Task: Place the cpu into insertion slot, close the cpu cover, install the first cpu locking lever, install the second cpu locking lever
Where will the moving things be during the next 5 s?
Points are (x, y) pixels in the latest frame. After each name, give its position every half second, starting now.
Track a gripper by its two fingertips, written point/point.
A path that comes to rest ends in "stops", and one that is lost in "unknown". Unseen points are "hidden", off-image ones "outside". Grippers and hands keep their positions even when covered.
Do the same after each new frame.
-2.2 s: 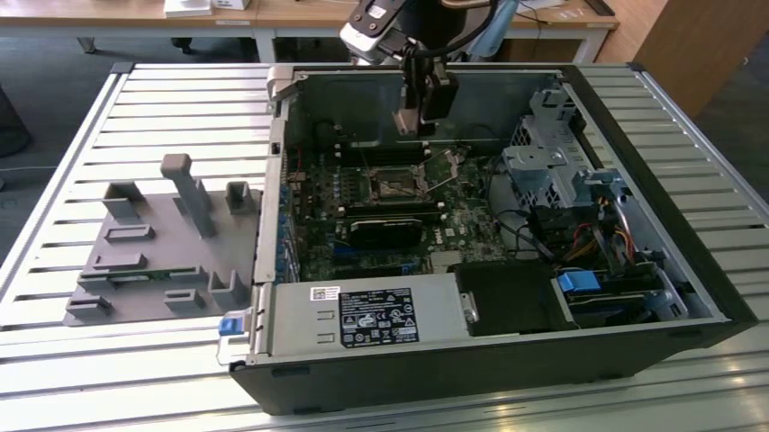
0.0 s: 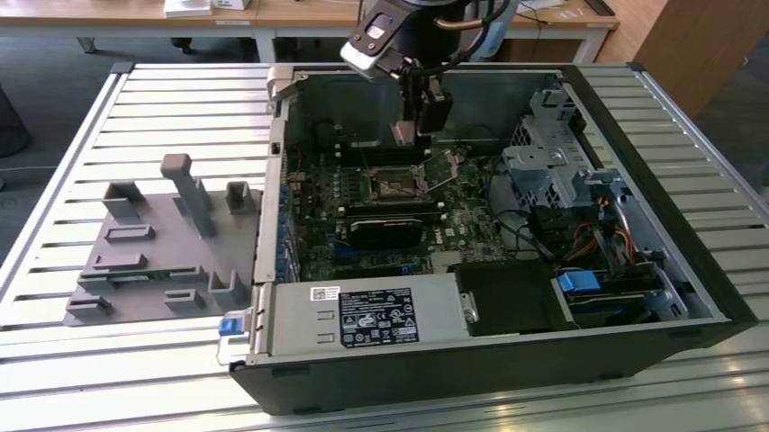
silver square cpu: (404, 132) (403, 136) (401, 139) (400, 143) (400, 145) (399, 148) (396, 151) (395, 153) (393, 155) stops
gripper: (418, 160)/(409, 138) (416, 164)/(408, 142) (414, 166)/(407, 144) (413, 170)/(406, 148) (413, 173)/(406, 151) (412, 176)/(405, 154) (409, 179)/(403, 157) (407, 181)/(401, 159) (404, 183)/(398, 162) stops

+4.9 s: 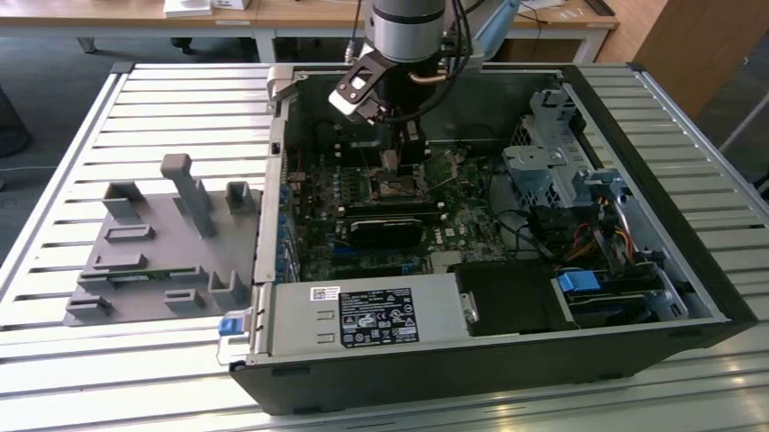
silver square cpu: (389, 160) (389, 161) (388, 163) (387, 165) (387, 167) (386, 169) (386, 172) stops
gripper: (402, 187)/(396, 165) (401, 189)/(395, 167) (399, 191)/(395, 170) (399, 194)/(394, 173) (398, 196)/(394, 175) (397, 197)/(393, 176) (397, 199)/(392, 177) stops

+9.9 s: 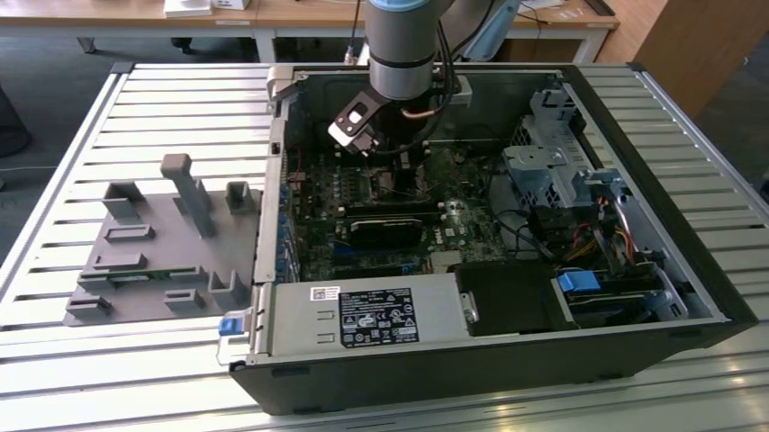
gripper: (397, 208)/(393, 187) (397, 210)/(392, 185) (397, 207)/(393, 183) (397, 204)/(393, 183) (395, 198)/(394, 188) (395, 194)/(394, 190) stops

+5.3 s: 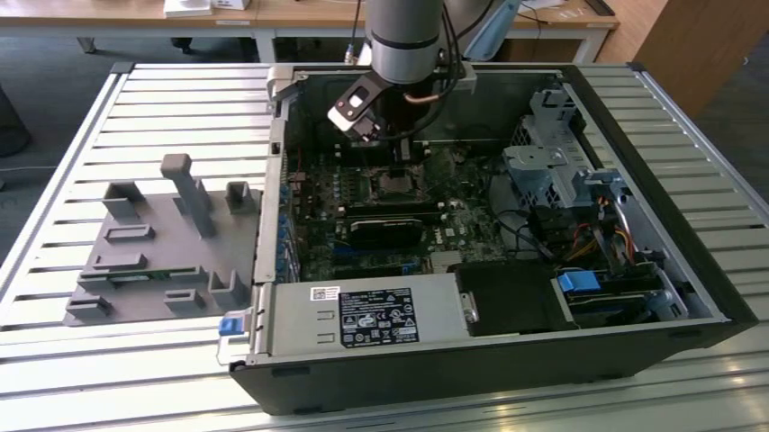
gripper: (395, 189)/(394, 189) (395, 188)/(395, 188) (395, 187)/(395, 187) (395, 183)/(395, 183) (396, 179)/(395, 179) (396, 179)/(396, 179) (396, 180)/(396, 180) (398, 180)/(398, 179) (400, 179)/(400, 179) stops

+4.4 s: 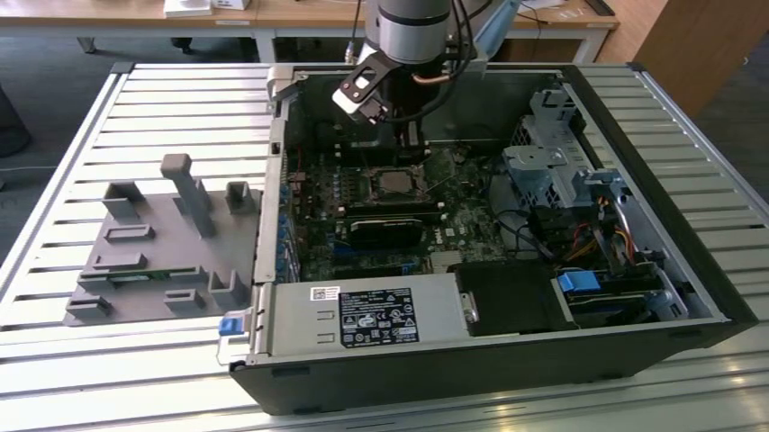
gripper: (401, 177)/(401, 177) (401, 174)/(401, 174) (406, 174)/(406, 173) (418, 173)/(417, 173) (424, 172)/(423, 172) (425, 169)/(425, 168) (429, 167)/(428, 166) (436, 166)/(436, 166) (441, 166)/(441, 165) (445, 165)/(444, 165) (448, 165)/(447, 165)

